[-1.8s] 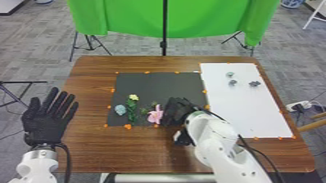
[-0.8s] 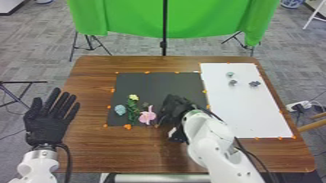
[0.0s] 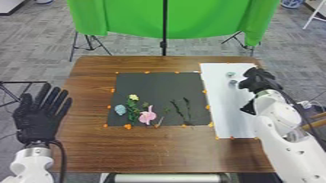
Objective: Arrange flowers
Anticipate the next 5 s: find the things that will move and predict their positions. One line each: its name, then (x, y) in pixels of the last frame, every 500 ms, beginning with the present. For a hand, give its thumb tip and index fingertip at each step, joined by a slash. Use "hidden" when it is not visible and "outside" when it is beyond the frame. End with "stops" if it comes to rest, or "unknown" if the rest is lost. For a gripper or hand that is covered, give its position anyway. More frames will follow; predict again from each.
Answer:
left hand: (27, 95)/(47, 84) (30, 93)/(50, 82) (37, 87)/(56, 77) (38, 88)/(58, 78) (36, 89)/(56, 79) (34, 90)/(53, 80) (37, 91)/(56, 81) (37, 92)/(57, 82) (35, 93)/(55, 83) (37, 91)/(57, 81) (40, 89)/(60, 80)
right hand: (239, 85)/(244, 75) (233, 79)/(236, 69) (234, 84)/(237, 78) (229, 87)/(235, 81) (215, 93)/(218, 86) (201, 98)/(200, 91) (200, 95)/(199, 88) (204, 92)/(203, 86) (186, 91)/(184, 84) (164, 98)/(160, 92) (156, 106)/(153, 100)

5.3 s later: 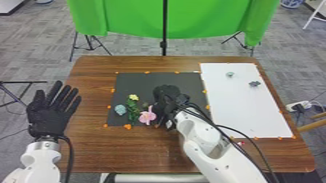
large blue-gray flower: (255, 84) (255, 84) (255, 84) hidden hidden (222, 91) (188, 95) (179, 103) (179, 108) stops
left hand: (40, 91)/(59, 82) (40, 91)/(59, 82) (31, 89)/(50, 79) (29, 90)/(49, 80) (32, 91)/(52, 81) (34, 92)/(54, 82) (34, 92)/(53, 82) (34, 92)/(53, 82) (33, 94)/(52, 84) (34, 94)/(53, 84) (37, 94)/(56, 84)
right hand: (157, 107)/(156, 101) (162, 101)/(160, 90) (216, 84)/(220, 69) (246, 83)/(251, 74) (244, 86)/(249, 81) (219, 90)/(222, 84) (185, 92)/(186, 86) (176, 99)/(175, 92) (175, 103)/(175, 95) (195, 81)/(196, 67) (213, 77)/(214, 67)

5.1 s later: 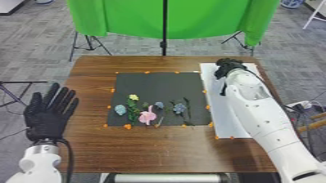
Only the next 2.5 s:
small teal flower: hidden hidden (216, 83) hidden (194, 104) (194, 104)
left hand: (37, 94)/(56, 84) (35, 94)/(54, 84) (33, 94)/(52, 84) (33, 91)/(52, 81) (31, 91)/(50, 81) (7, 93)/(28, 81)
right hand: (216, 77)/(218, 69) (216, 79)/(217, 72) (215, 81)/(216, 76) (199, 98)/(199, 92) (197, 103)/(193, 94) (206, 77)/(204, 65)

